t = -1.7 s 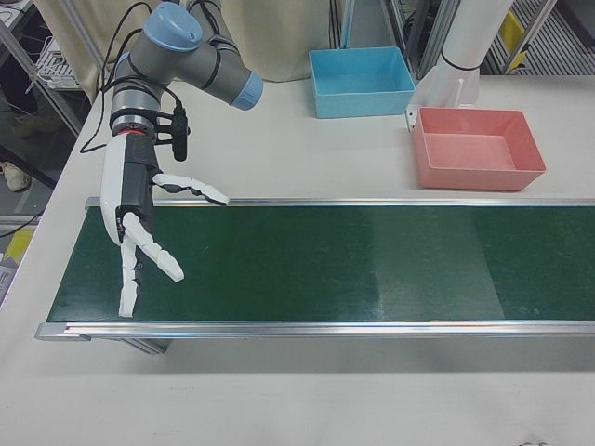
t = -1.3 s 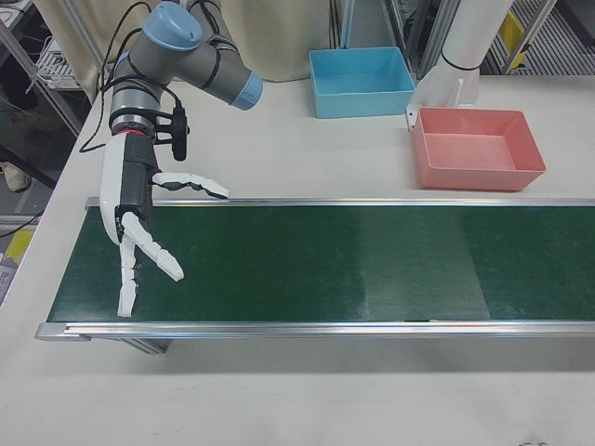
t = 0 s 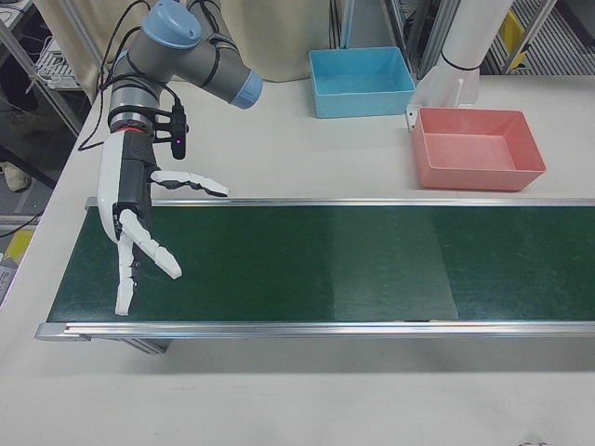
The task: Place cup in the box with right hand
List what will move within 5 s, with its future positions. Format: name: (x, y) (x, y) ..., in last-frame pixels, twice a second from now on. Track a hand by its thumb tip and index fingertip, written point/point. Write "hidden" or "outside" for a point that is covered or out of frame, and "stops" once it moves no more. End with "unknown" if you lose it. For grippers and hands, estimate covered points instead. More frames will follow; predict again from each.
five-fingered robot hand: (227, 193)/(178, 275) (225, 197)/(178, 275) (223, 200)/(178, 274) (197, 210)/(192, 258) (177, 216)/(208, 236) (182, 214)/(215, 222) (187, 212)/(221, 208) (189, 211)/(224, 202) stops

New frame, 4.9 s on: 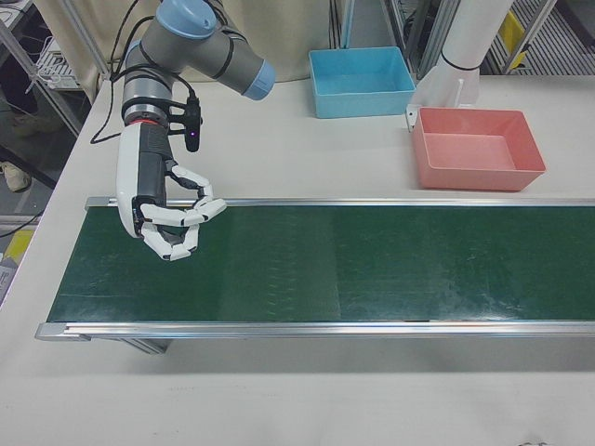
five-fingered robot hand: (190, 212)/(224, 203) (190, 212)/(224, 204) (190, 213)/(225, 204) (190, 213)/(225, 205) (191, 214)/(226, 205) (191, 214)/(227, 206) (191, 214)/(227, 207) (191, 215)/(227, 208) (189, 216)/(226, 212) (188, 217)/(224, 216) (186, 224)/(221, 224)

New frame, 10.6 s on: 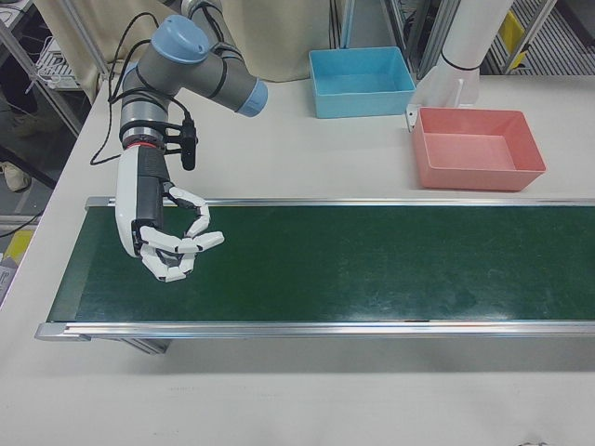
blue plastic cup: hidden hidden (592, 251) (590, 249) (586, 245) (581, 243) (574, 242) (566, 241) (555, 240) (544, 240) (531, 240)

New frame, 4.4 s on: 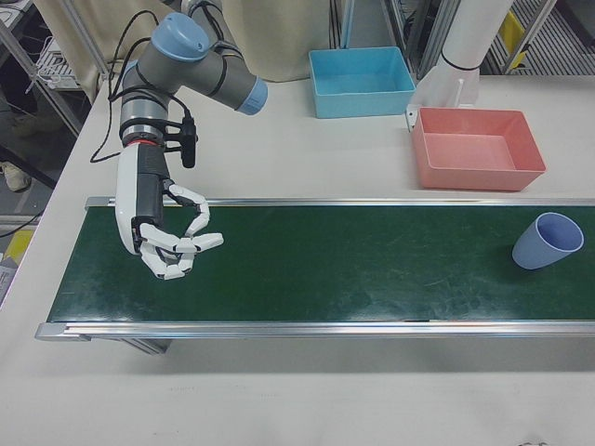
blue plastic cup: (548, 240) (535, 240) (521, 240) (508, 240) (497, 240) (485, 240) (474, 240) (462, 240) (450, 240) (439, 240) (427, 240)
five-fingered robot hand: (186, 236)/(222, 238) (187, 237)/(223, 238) (188, 237)/(223, 238) (189, 238)/(224, 239) (198, 241)/(233, 243) (206, 244)/(241, 247) (215, 246)/(249, 251) (217, 247)/(251, 252) (219, 248)/(252, 252) (232, 240)/(253, 263) (258, 223)/(252, 283)

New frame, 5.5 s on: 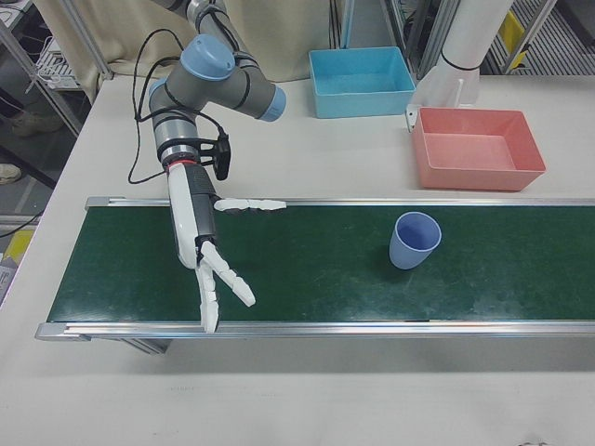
blue plastic cup: (415, 240) (398, 240) (388, 240) (376, 239) (367, 238) (362, 237) (362, 228) (378, 198) (396, 168) (427, 145) (458, 122)
five-fingered robot hand: (284, 205)/(252, 303) (341, 182)/(340, 281) (349, 183)/(356, 276) (362, 195)/(368, 277) (369, 205)/(376, 276) (373, 214)/(382, 272) (376, 211)/(391, 258) (380, 176)/(413, 215) (389, 143)/(436, 175) (418, 122)/(461, 150) (448, 102)/(487, 124)

